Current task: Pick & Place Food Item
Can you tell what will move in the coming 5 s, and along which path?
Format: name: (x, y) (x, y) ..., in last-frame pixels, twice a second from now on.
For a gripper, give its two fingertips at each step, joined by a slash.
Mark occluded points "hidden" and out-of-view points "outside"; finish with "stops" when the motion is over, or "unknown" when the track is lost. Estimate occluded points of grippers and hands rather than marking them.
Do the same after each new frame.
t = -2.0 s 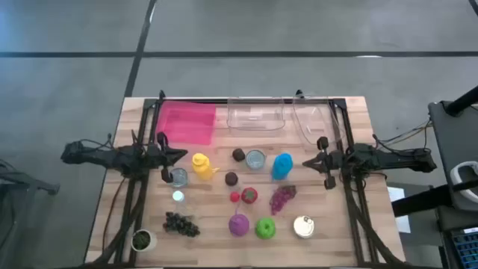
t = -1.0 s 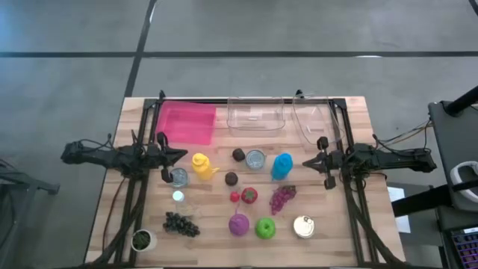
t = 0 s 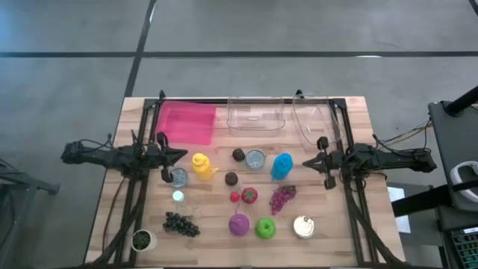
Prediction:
robot's right gripper: (302, 164)/(302, 164) (310, 168)/(310, 168) (336, 154)/(336, 154) (351, 149)/(351, 149) (324, 157)/(324, 157) (313, 156)/(313, 156) (309, 154)/(309, 154) (303, 157)/(303, 157) (297, 158)/(297, 157) (295, 164)/(294, 155) (290, 168)/(288, 157)

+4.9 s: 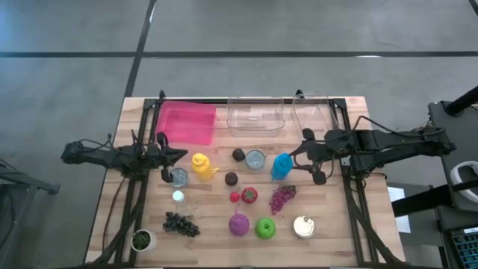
robot's right gripper: (290, 168)/(288, 157) (286, 163)/(285, 152) (286, 163)/(285, 152) (286, 164)/(285, 154) (284, 165)/(283, 155) (283, 165)/(283, 155) (283, 164)/(282, 156) (283, 162)/(282, 158) stops

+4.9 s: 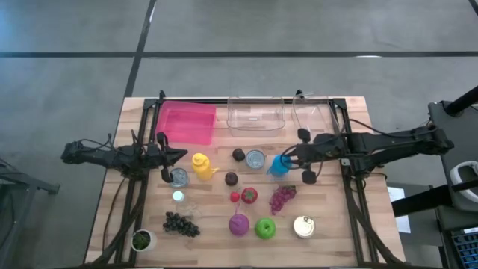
blue squeeze bottle: (281, 165) (284, 161) (293, 135) (302, 111) (315, 99) (318, 100) (316, 106) stops
robot's right gripper: (284, 161)/(284, 158) (289, 156)/(289, 153) (299, 127)/(300, 125) (312, 97)/(313, 95) (323, 84)/(326, 84) (321, 88)/(323, 87) (317, 92)/(320, 91) (315, 93)/(321, 92) (315, 93)/(323, 91) (316, 91)/(325, 88) (311, 102)/(317, 97)

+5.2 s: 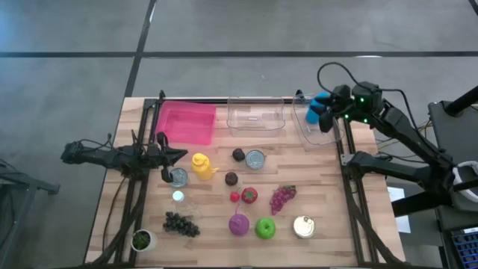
robot's left gripper: (187, 152)/(187, 152) (187, 152)/(187, 152) (187, 152)/(187, 152) (187, 152)/(187, 152) (187, 152)/(187, 152) (187, 152)/(187, 152) (187, 152)/(187, 152) (187, 151)/(187, 152) (177, 142)/(177, 142) (183, 139)/(183, 139) (194, 140)/(194, 140)
robot's right gripper: (309, 107)/(313, 101) (300, 127)/(301, 124) (296, 146)/(296, 144) (292, 154)/(292, 153) (288, 155)/(288, 154) (288, 155)/(288, 154) (285, 157)/(285, 156) (278, 159)/(278, 158) (276, 156)/(276, 154) (268, 160)/(268, 159) (264, 163)/(264, 162)

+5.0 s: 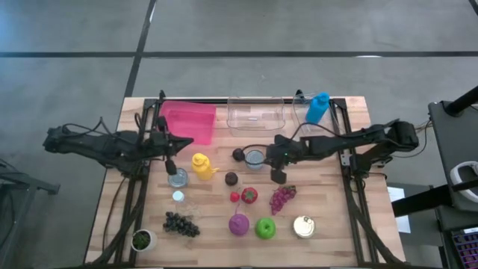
silver tin can: (255, 160) (255, 160) (255, 160) (255, 160) (256, 160) (256, 160) (258, 160) (260, 161) (262, 161) (265, 162) (266, 163)
robot's right gripper: (264, 163)/(264, 162) (265, 154)/(265, 154) (264, 154)/(265, 153) (263, 155)/(263, 154) (263, 155)/(263, 154) (264, 155)/(265, 154) (265, 155)/(266, 154) (269, 156)/(269, 155) (270, 157)/(271, 157) (272, 159)/(273, 158) (275, 159)/(276, 158)

